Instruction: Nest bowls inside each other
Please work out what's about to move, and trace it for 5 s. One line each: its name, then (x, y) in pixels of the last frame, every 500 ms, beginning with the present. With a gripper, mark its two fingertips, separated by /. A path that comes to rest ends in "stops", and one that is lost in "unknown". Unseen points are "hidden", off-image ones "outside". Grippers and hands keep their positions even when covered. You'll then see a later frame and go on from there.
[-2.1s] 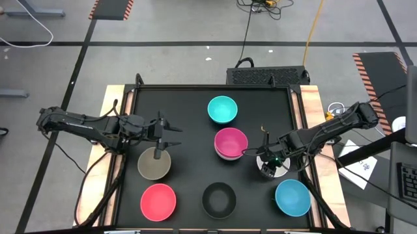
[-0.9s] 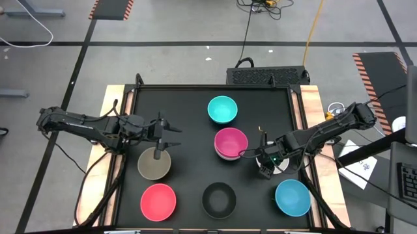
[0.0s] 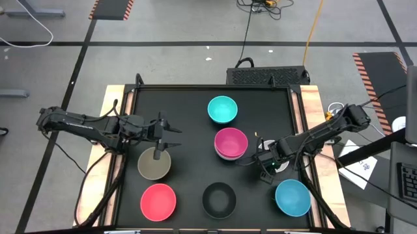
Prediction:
white bowl: (273, 157) (268, 144) (259, 125) (250, 124) (241, 130) (231, 138) stops
left gripper: (182, 132)/(182, 144) (182, 132)/(182, 144) (182, 132)/(182, 144) (182, 132)/(182, 144) (182, 132)/(182, 145) (182, 133)/(181, 145) (182, 133)/(180, 145) (181, 134)/(180, 146) (181, 134)/(180, 146) (164, 129)/(164, 140) (152, 133)/(152, 145)
right gripper: (264, 144)/(265, 150) (261, 137)/(262, 140) (257, 127)/(259, 131) (245, 127)/(247, 131) (235, 131)/(237, 135) (226, 134)/(227, 138) (226, 132)/(227, 136) (226, 130)/(228, 139) (227, 134)/(229, 148) (243, 138)/(244, 148) (246, 142)/(248, 150)

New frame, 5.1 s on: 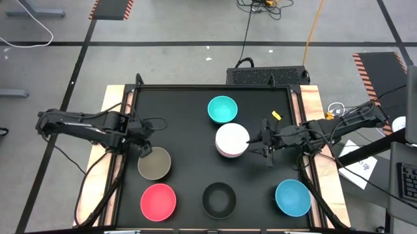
beige bowl: (154, 163) (154, 163) (154, 163) (154, 163) (162, 157) (174, 148) (187, 138) (200, 133) (214, 131) (221, 132) (223, 135)
left gripper: (150, 135)/(150, 146) (149, 139)/(149, 151) (148, 144)/(148, 155) (148, 148)/(149, 155) (154, 144)/(156, 148) (165, 135)/(167, 138) (176, 125)/(178, 128) (190, 120)/(192, 123) (205, 117)/(207, 120) (213, 118)/(214, 121) (216, 121)/(217, 124)
right gripper: (246, 142)/(248, 151) (246, 144)/(248, 152) (246, 146)/(248, 154) (246, 147)/(248, 155) (247, 148)/(249, 156) (248, 150)/(250, 157) (250, 151)/(252, 159) (255, 148)/(256, 156) (262, 142)/(264, 150) (267, 138)/(269, 147) (271, 136)/(273, 144)

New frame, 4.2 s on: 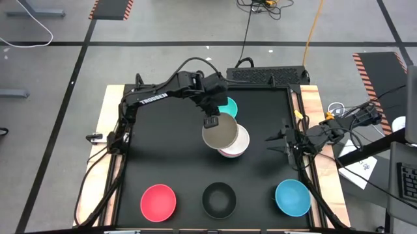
white bowl: (232, 139) (230, 140) (229, 140) (227, 141) (223, 146) (224, 150) stops
beige bowl: (220, 131) (222, 133) (224, 136) (225, 139) (221, 144) (223, 148) stops
magenta bowl: (231, 141) (230, 142) (229, 142) (228, 143) (223, 148) (224, 152) stops
pale pink bowl: (231, 144) (230, 144) (229, 145) (228, 145) (224, 150) (224, 154) stops
left gripper: (212, 116)/(213, 119) (214, 119)/(215, 122) (217, 122)/(218, 125) (220, 125)/(220, 128) (217, 129)/(217, 133) (217, 132)/(218, 139) (210, 127)/(210, 139) (195, 120)/(195, 135) (188, 129)/(187, 144) (180, 139)/(178, 154) (175, 146)/(171, 161)
right gripper: (265, 140)/(267, 148) (269, 137)/(271, 146) (273, 135)/(275, 143) (278, 133)/(280, 141) (278, 133)/(280, 141) (278, 133)/(280, 141) (277, 133)/(279, 142) (276, 134)/(278, 142) (266, 126)/(267, 135) (256, 119)/(256, 128) (248, 96)/(248, 104)

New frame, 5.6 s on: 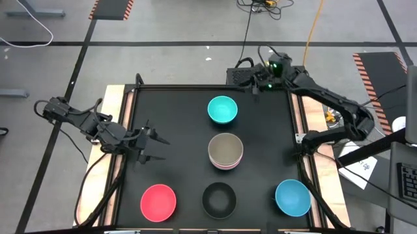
teal bowl: (222, 110) (222, 110) (222, 110) (222, 110) (222, 110) (223, 110) (223, 109) (228, 112) (225, 103) (231, 125) (227, 136)
left gripper: (171, 144)/(166, 159) (166, 140)/(163, 155) (163, 138)/(161, 153) stops
right gripper: (238, 85)/(239, 93) (237, 89)/(242, 96) (232, 92)/(239, 99) (231, 93)/(236, 101) (231, 95)/(233, 104) (231, 97)/(232, 104) (232, 98)/(232, 104) (233, 99)/(233, 103) (231, 90)/(231, 95) (238, 110)/(238, 114) (231, 121)/(230, 125)

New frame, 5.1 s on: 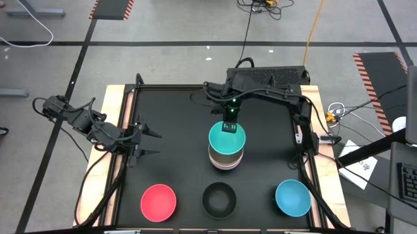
teal bowl: (227, 138) (227, 146) (226, 150) (222, 153) stops
left gripper: (162, 137)/(160, 152) (162, 137)/(160, 152) (162, 137)/(160, 152) (162, 137)/(160, 152) (162, 138)/(160, 153) (164, 143)/(161, 158) (165, 148)/(160, 162) (163, 151)/(158, 165) (161, 155)/(155, 169) (159, 159)/(153, 173) (158, 167)/(150, 180)
right gripper: (229, 123)/(229, 127) (229, 131)/(228, 135) (228, 135)/(227, 139) (226, 137)/(225, 143) (226, 133)/(225, 144) (226, 129)/(224, 140) (230, 132)/(229, 144) (237, 132)/(237, 143) (244, 127)/(243, 138) (250, 122)/(250, 133) (261, 118)/(262, 129)

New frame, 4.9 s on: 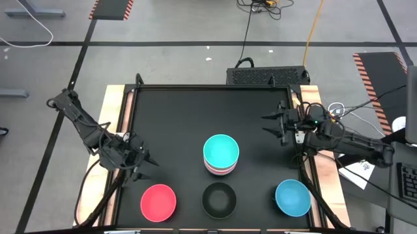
red bowl: (158, 202) (158, 202) (158, 202) (158, 202) (158, 202) (154, 203) (173, 188) (192, 173) (210, 159) (216, 152) (218, 152)
left gripper: (159, 166)/(150, 179) (155, 171)/(149, 183) (150, 179)/(143, 192) (149, 183)/(145, 194) (147, 187)/(147, 196) (147, 189)/(149, 193) (166, 173)/(167, 178) (184, 158)/(185, 162) (203, 143)/(204, 147) (208, 136)/(210, 140) (212, 137)/(213, 141)
right gripper: (261, 117)/(262, 128) (261, 121)/(262, 131) (261, 122)/(262, 131) (261, 122)/(262, 132) (261, 123)/(262, 133) (261, 123)/(262, 133) (261, 124)/(262, 134) stops

